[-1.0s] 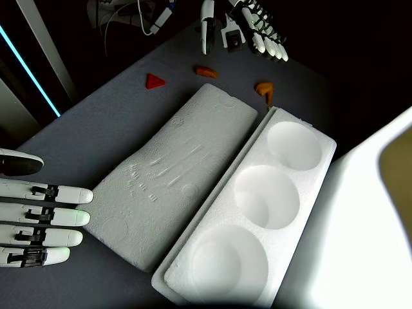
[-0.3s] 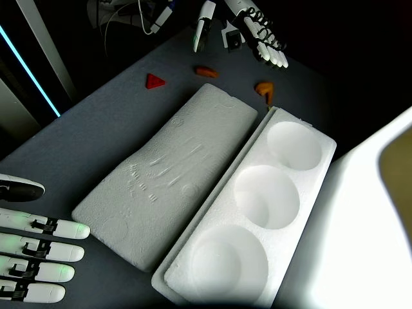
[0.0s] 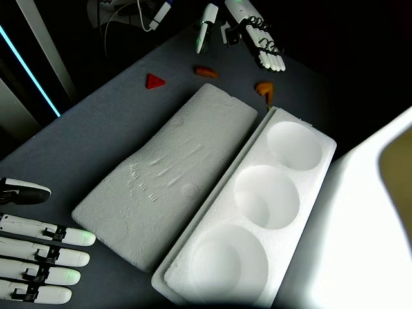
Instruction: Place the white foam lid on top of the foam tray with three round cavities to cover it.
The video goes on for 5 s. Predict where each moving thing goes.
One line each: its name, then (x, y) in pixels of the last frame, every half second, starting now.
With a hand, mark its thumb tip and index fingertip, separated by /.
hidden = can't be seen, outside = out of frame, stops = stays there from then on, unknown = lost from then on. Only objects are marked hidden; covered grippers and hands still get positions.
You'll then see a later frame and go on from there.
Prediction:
white foam lid: (167, 178) (167, 178) (167, 178) (167, 178) (167, 178) (168, 180) (168, 182) (162, 177) (155, 170) (151, 166) (165, 182)
left robot hand: (51, 192)/(95, 239) (55, 198)/(99, 247) (57, 204)/(100, 254) (64, 208)/(104, 258) (72, 211)/(109, 265) (81, 208)/(120, 263) (85, 210)/(123, 267) (73, 201)/(109, 266) (57, 190)/(93, 264) (45, 180)/(79, 268) (53, 196)/(92, 308)
right robot hand: (198, 53)/(268, 68) (196, 59)/(257, 77) (191, 68)/(244, 90) (190, 77)/(241, 99) (189, 83)/(240, 103) (190, 87)/(241, 105) (192, 90)/(241, 106) (192, 79)/(243, 91) (191, 63)/(247, 71) (192, 50)/(254, 53) (212, 59)/(276, 53)

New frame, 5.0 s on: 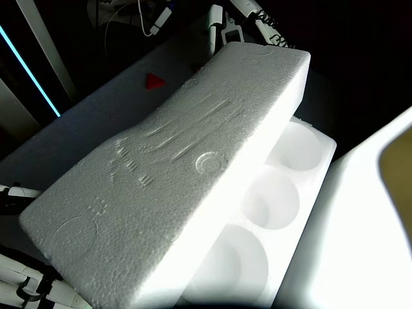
white foam lid: (165, 182) (208, 192) (240, 198) (261, 200) (262, 203) (262, 206) (264, 208) (264, 208) (261, 206) (265, 208) (267, 209)
left robot hand: (53, 196)/(92, 308) (97, 220)/(117, 308) (129, 239)/(138, 308) (152, 245)/(163, 308) (158, 250)/(174, 308) (162, 252)/(178, 308) (165, 253)/(182, 308) (166, 252)/(183, 308) (159, 250)/(175, 308) (132, 254)/(154, 308) (100, 255)/(131, 306)
right robot hand: (212, 59)/(276, 53) (235, 67)/(303, 57) (254, 79)/(326, 64) (266, 82)/(337, 68) (266, 92)/(331, 80) (264, 97)/(327, 87) (263, 101)/(325, 93) (261, 102)/(323, 93) (256, 103)/(319, 91) (248, 101)/(307, 91) (244, 90)/(302, 88)

